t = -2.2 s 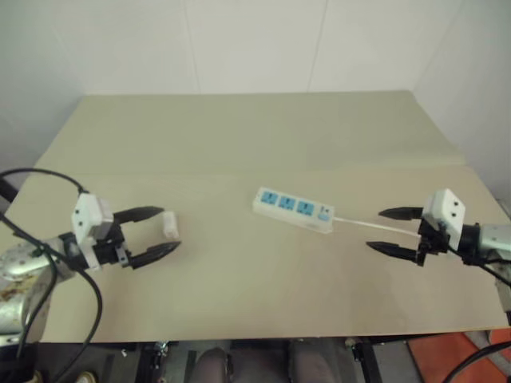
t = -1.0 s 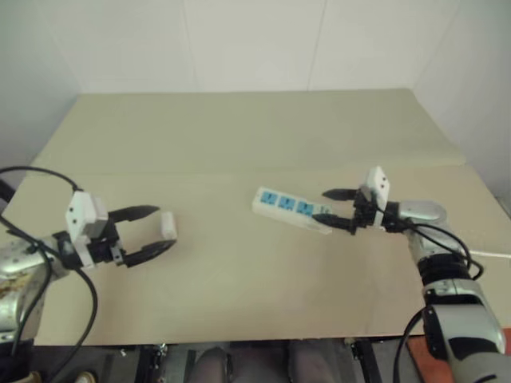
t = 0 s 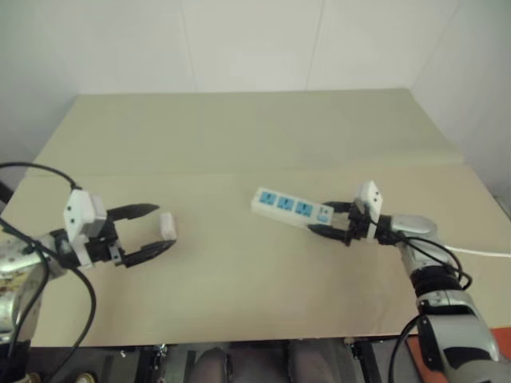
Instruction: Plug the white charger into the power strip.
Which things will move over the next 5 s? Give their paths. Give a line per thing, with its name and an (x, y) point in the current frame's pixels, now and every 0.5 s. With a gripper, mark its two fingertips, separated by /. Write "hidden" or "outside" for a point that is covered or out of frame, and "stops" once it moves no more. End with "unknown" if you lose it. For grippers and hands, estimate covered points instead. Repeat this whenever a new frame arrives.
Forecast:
white power strip with blue sockets: (293, 210) (293, 209) (288, 234) (282, 252) (280, 250) (279, 248) (280, 247) (282, 247) (282, 245) (278, 244) (269, 251)
white charger: (168, 226) (168, 226) (168, 226) (168, 226) (168, 226) (168, 226) (168, 226) (168, 224) (178, 203) (196, 175) (224, 167)
left gripper: (160, 207)/(176, 239) (158, 202)/(177, 233) (167, 180)/(179, 195) (164, 174)/(173, 181) (144, 194)/(168, 200) (136, 212)/(174, 209) (148, 223)/(175, 220) (159, 222)/(176, 219) (174, 195)/(185, 194) (194, 162)/(201, 165) (208, 154)/(221, 158)
right gripper: (319, 204)/(307, 227) (322, 207)/(308, 228) (316, 223)/(309, 250) (310, 236)/(308, 266) (309, 237)/(305, 266) (309, 236)/(304, 266) (310, 236)/(305, 266) (312, 237)/(305, 266) (311, 235)/(304, 264) (308, 234)/(300, 262) (299, 238)/(294, 269)

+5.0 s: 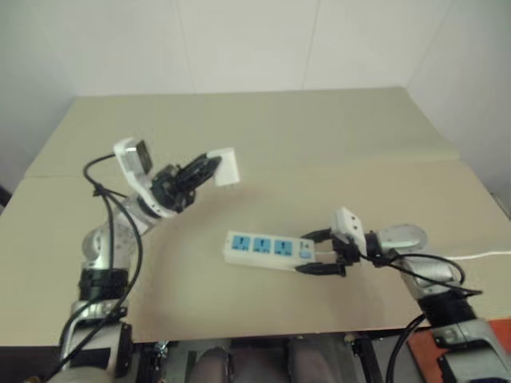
white power strip with blue sockets: (269, 251) (255, 258) (250, 262) (245, 264) (242, 263) stops
white charger: (224, 167) (245, 206) (259, 234) (263, 246) (261, 251) (257, 253) (258, 252) (258, 252) (259, 248) (258, 250) (258, 252)
left gripper: (208, 154)/(221, 158) (236, 190)/(246, 201) (256, 217)/(261, 232) (261, 230)/(265, 246) (259, 235)/(264, 250) (255, 237)/(261, 252) (255, 237)/(261, 251) (256, 236)/(261, 251) (256, 233)/(261, 247) (256, 235)/(261, 250) (255, 237)/(261, 252)
right gripper: (299, 238)/(294, 269) (285, 242)/(282, 273) (279, 245)/(277, 278) (276, 246)/(273, 280) (274, 244)/(270, 279) stops

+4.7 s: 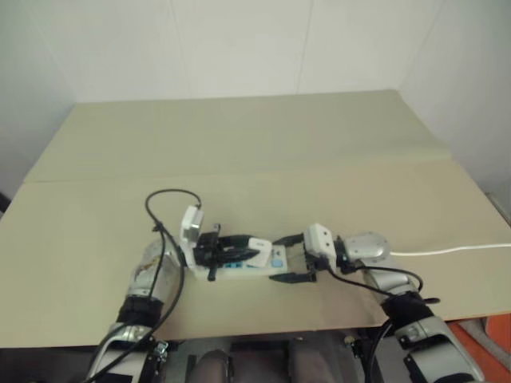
white charger: (258, 252) (258, 252) (257, 254) (257, 256) (254, 259) (241, 258) (246, 259) (251, 261) stops
left gripper: (255, 237)/(260, 252) (255, 238)/(261, 251) (255, 239)/(260, 253) (255, 241)/(260, 255) (251, 245)/(256, 260) (236, 247)/(240, 261) (241, 248)/(245, 264) (246, 249)/(250, 266) (248, 250)/(252, 267) (253, 242)/(252, 274) (221, 243)/(218, 277)

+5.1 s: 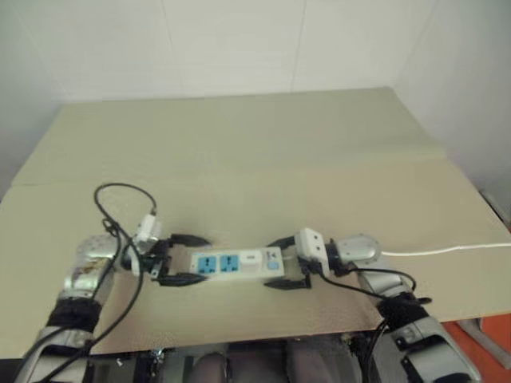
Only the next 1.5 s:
left gripper: (212, 243)/(209, 278) (185, 232)/(184, 267) (178, 235)/(180, 269) (174, 234)/(179, 266)
right gripper: (266, 246)/(263, 284) (295, 234)/(300, 271) (315, 230)/(321, 269) (327, 227)/(332, 267)

